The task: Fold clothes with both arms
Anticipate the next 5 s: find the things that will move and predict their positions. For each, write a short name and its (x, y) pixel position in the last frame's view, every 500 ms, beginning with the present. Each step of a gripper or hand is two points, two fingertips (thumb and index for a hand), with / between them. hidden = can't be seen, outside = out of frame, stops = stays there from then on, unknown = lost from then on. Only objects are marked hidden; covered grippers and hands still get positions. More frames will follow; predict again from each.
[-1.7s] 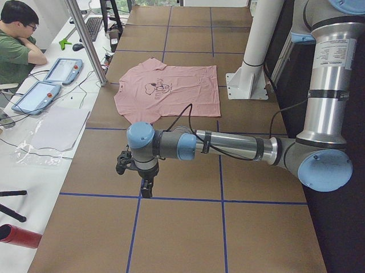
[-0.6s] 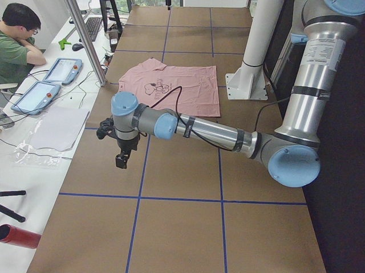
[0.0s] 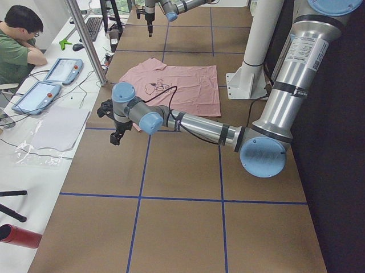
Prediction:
robot's left gripper: (118, 144)/(129, 131) (117, 140)/(126, 126) (115, 139)/(124, 125) (115, 139)/(124, 125) (115, 138)/(124, 125) (115, 138)/(124, 125) (115, 139)/(124, 126) (115, 140)/(124, 126) (115, 139)/(124, 126) (114, 138)/(123, 125) (120, 130)/(126, 117)
robot's right gripper: (150, 36)/(148, 30) (148, 50)/(149, 45) (149, 57)/(150, 51) (150, 60)/(151, 54) (151, 60)/(151, 56) (150, 59)/(150, 59) (147, 59)/(147, 59) (144, 64)/(144, 64) (140, 70)/(140, 70) (140, 75)/(140, 71) (143, 71)/(145, 64)

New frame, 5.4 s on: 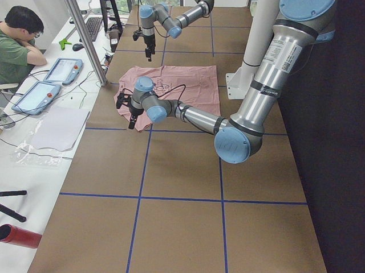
robot's left gripper: (130, 128)/(134, 116) (136, 131)/(139, 120) (138, 134)/(141, 124) (138, 133)/(140, 125) (139, 126)/(139, 126) (142, 107)/(142, 107) (143, 91)/(143, 91) (145, 89)/(145, 89) (147, 91)/(146, 85) (158, 94)/(156, 83) (171, 102)/(171, 90)
robot's right gripper: (149, 61)/(153, 55) (153, 56)/(156, 50) (153, 55)/(157, 49) (153, 56)/(157, 49) (154, 56)/(157, 50) (154, 56)/(157, 50) (154, 57)/(157, 51) (154, 57)/(157, 51) (155, 56)/(158, 50) (167, 54)/(170, 49) (191, 58)/(194, 52)

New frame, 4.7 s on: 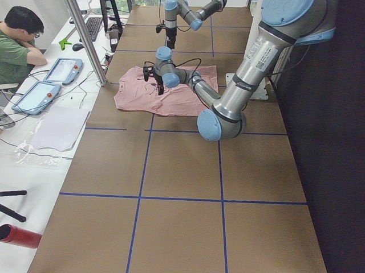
person's hand: (21, 42)/(18, 40) (21, 42)/(18, 40) (21, 42)/(18, 40) (21, 42)/(18, 40) (21, 42)/(18, 40) (21, 41)/(18, 40) (20, 39)/(18, 37) (20, 39)/(20, 35) (19, 38)/(22, 33) (19, 37)/(24, 31) (19, 37)/(25, 31)
robot's left gripper: (162, 97)/(161, 85) (172, 103)/(172, 90) (173, 103)/(173, 91) (173, 103)/(173, 91) (173, 103)/(173, 91) (173, 103)/(173, 90) (175, 107)/(175, 95) (198, 116)/(194, 105) (214, 117)/(208, 107) (216, 119)/(210, 109) (218, 119)/(212, 110)
robot's right gripper: (174, 55)/(177, 50) (198, 60)/(200, 54) (210, 66)/(212, 60) (212, 69)/(214, 63) (213, 69)/(214, 64) (214, 68)/(214, 67) (213, 66)/(213, 66) (212, 64)/(212, 64) stops

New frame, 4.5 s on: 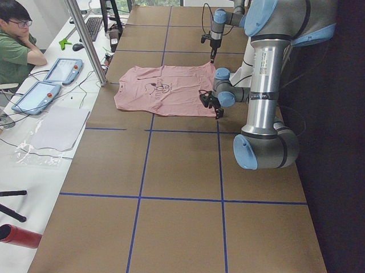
pink printed T-shirt: (169, 90) (169, 90) (168, 90) (169, 90) (176, 88) (182, 86) (183, 85) (175, 86) (169, 87) (168, 87) (166, 87)
robot's left gripper: (216, 119)/(210, 109) (218, 119)/(212, 110) (217, 117)/(214, 113) (217, 111)/(217, 110) (222, 100)/(221, 100) (228, 93)/(228, 93) (226, 89)/(226, 89) (198, 90)/(198, 90) (169, 97)/(169, 97) (153, 106)/(153, 106) (147, 106)/(147, 106)
robot's right gripper: (211, 63)/(211, 63) (211, 63)/(211, 63) (211, 63)/(211, 63) (211, 62)/(211, 62) (216, 57)/(216, 57) (227, 49)/(227, 48) (217, 48)/(217, 48) (188, 48)/(188, 48) (162, 50)/(162, 50) (150, 56)/(150, 56) (149, 58)/(149, 58)

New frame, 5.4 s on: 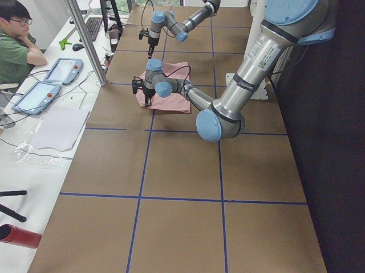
pink printed T-shirt: (165, 88) (165, 88) (165, 88) (165, 88) (165, 88) (165, 88) (175, 82) (184, 77) (189, 75) (193, 74) (197, 73)
robot's left gripper: (146, 107)/(146, 107) (146, 107)/(146, 104) (147, 104)/(146, 93) (150, 100)/(149, 89) (151, 98)/(150, 87) (152, 98)/(150, 86) (153, 96)/(151, 84) (156, 94)/(154, 83) (162, 94)/(160, 82) (190, 97)/(185, 87) (207, 95)/(200, 87)
robot's right gripper: (149, 59)/(149, 59) (149, 60)/(150, 58) (158, 60)/(160, 54) (178, 63)/(181, 58) (184, 66)/(186, 62) (185, 65)/(185, 64) (191, 62)/(191, 62) (217, 56)/(217, 56) (230, 58)/(231, 55) (212, 56)/(214, 51) (200, 50)/(202, 47)

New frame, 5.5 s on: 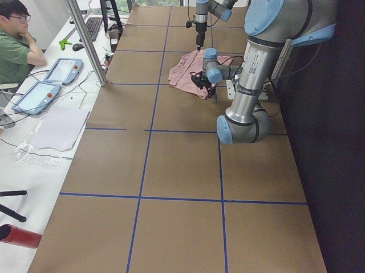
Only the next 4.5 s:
pink printed T-shirt: (198, 73) (198, 73) (198, 73) (198, 73) (196, 74) (188, 78) (181, 82) (177, 84) (173, 85) (169, 86)
person's hand: (21, 35)/(24, 30) (21, 35)/(24, 30) (32, 26)/(33, 21) (35, 20)/(36, 15) (26, 21)/(27, 14) (28, 21)/(30, 14) stops
robot's left gripper: (208, 98)/(201, 90) (207, 99)/(200, 92) (206, 100)/(200, 94) (203, 98)/(202, 98) (193, 98)/(193, 98) (171, 97)/(171, 97) (148, 94)/(148, 93) (134, 93)/(134, 92) (132, 96)/(130, 89) (149, 102)/(146, 91)
robot's right gripper: (198, 51)/(201, 47) (198, 51)/(201, 47) (198, 51)/(201, 47) (198, 51)/(201, 47) (198, 50)/(201, 47) (197, 50)/(200, 47) (194, 50)/(197, 47) (192, 51)/(196, 47) (190, 53)/(193, 50) (189, 54)/(192, 50)

